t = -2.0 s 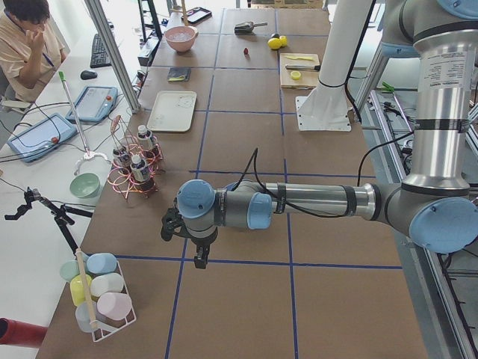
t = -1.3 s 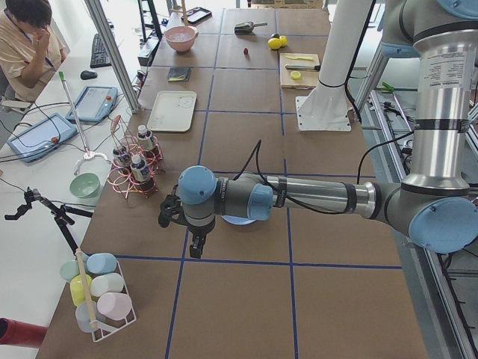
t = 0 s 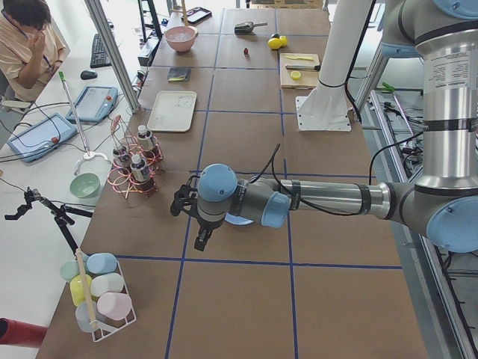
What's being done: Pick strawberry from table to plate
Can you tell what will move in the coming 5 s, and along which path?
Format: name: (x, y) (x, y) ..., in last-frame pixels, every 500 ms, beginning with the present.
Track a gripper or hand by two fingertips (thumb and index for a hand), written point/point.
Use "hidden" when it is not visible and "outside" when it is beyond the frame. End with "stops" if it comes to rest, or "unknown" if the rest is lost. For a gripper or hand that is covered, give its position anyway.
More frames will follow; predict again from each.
blue plate: (241, 204) (241, 204) (241, 204) (241, 204) (241, 204) (241, 204) (241, 204) (241, 202) (238, 181) (235, 161) (238, 140)
person's left-side hand: (32, 37)/(40, 31) (26, 43)/(32, 37) (43, 47)/(49, 46) (61, 52)/(66, 55) (31, 28)/(38, 23) (39, 38)/(45, 35) (48, 49)/(53, 49) (56, 59)/(62, 62) (61, 57)/(67, 60) (66, 56)/(71, 58) (67, 55)/(73, 58)
robot's left gripper: (202, 244)/(213, 219) (217, 231)/(229, 210) (221, 237)/(234, 218) (221, 232)/(234, 214) (223, 231)/(235, 215) (225, 230)/(235, 216) (226, 229)/(235, 217) (227, 229)/(236, 218) (229, 216)/(230, 215) (223, 182)/(224, 180) (233, 140)/(233, 139)

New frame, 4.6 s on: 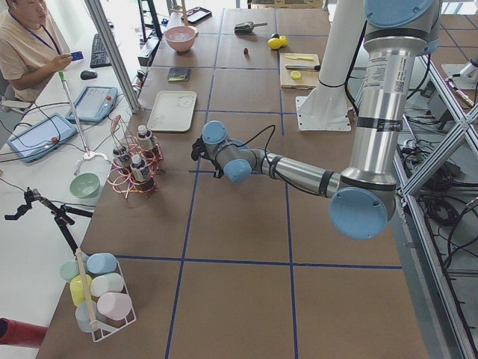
blue plate: (235, 156) (239, 135) (244, 114) (246, 108) stops
robot's left gripper: (224, 173)/(224, 172) (237, 133)/(237, 132) (247, 123)/(247, 122) (248, 122)/(248, 122) (250, 123)/(249, 121) (237, 125)/(235, 113) (221, 140)/(223, 127) (220, 160)/(224, 147) stops
robot's right gripper: (250, 11)/(249, 7) (250, 11)/(249, 7) (250, 11)/(249, 7) (250, 12)/(249, 7) (251, 13)/(249, 9) (250, 21)/(248, 17) (249, 36)/(248, 31) (247, 48)/(247, 42) (245, 55)/(245, 49) (244, 57)/(244, 52) (246, 55)/(246, 53)

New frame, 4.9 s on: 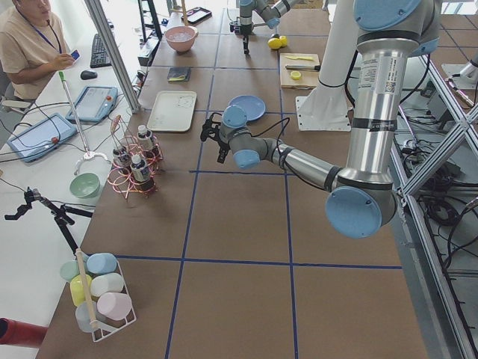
robot's left gripper: (221, 161)/(226, 147) (221, 164)/(226, 150) (214, 184)/(222, 170) (210, 204)/(221, 191) (210, 208)/(221, 195) (211, 209)/(221, 195) (211, 209)/(222, 195) (210, 209)/(221, 195) (210, 208)/(221, 194) (207, 204)/(217, 188) (206, 207)/(217, 192)
robot's right gripper: (245, 55)/(245, 53) (244, 55)/(244, 53) (243, 77)/(244, 75) (240, 100)/(242, 98) (241, 109)/(243, 106) (242, 111)/(244, 108) (243, 111)/(245, 108) (243, 111)/(245, 108) (241, 111)/(247, 103) (239, 101)/(245, 94) (243, 77)/(246, 70)

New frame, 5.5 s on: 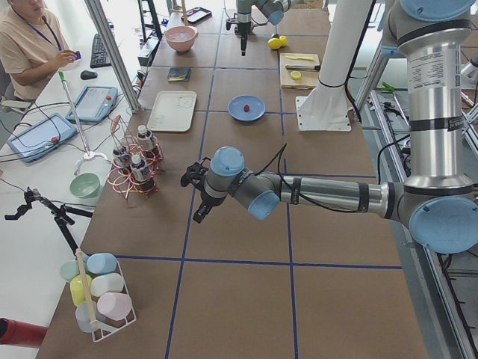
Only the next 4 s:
robot's left gripper: (199, 220)/(211, 204) (189, 231)/(202, 213) (206, 251)/(218, 226) (200, 265)/(214, 241) (213, 273)/(223, 247) (219, 265)/(227, 239) (219, 259)/(226, 233) (217, 257)/(224, 230) (212, 254)/(220, 228)
robot's right gripper: (243, 57)/(244, 50) (245, 34)/(244, 28) (247, 20)/(245, 14) (249, 16)/(247, 10) stops

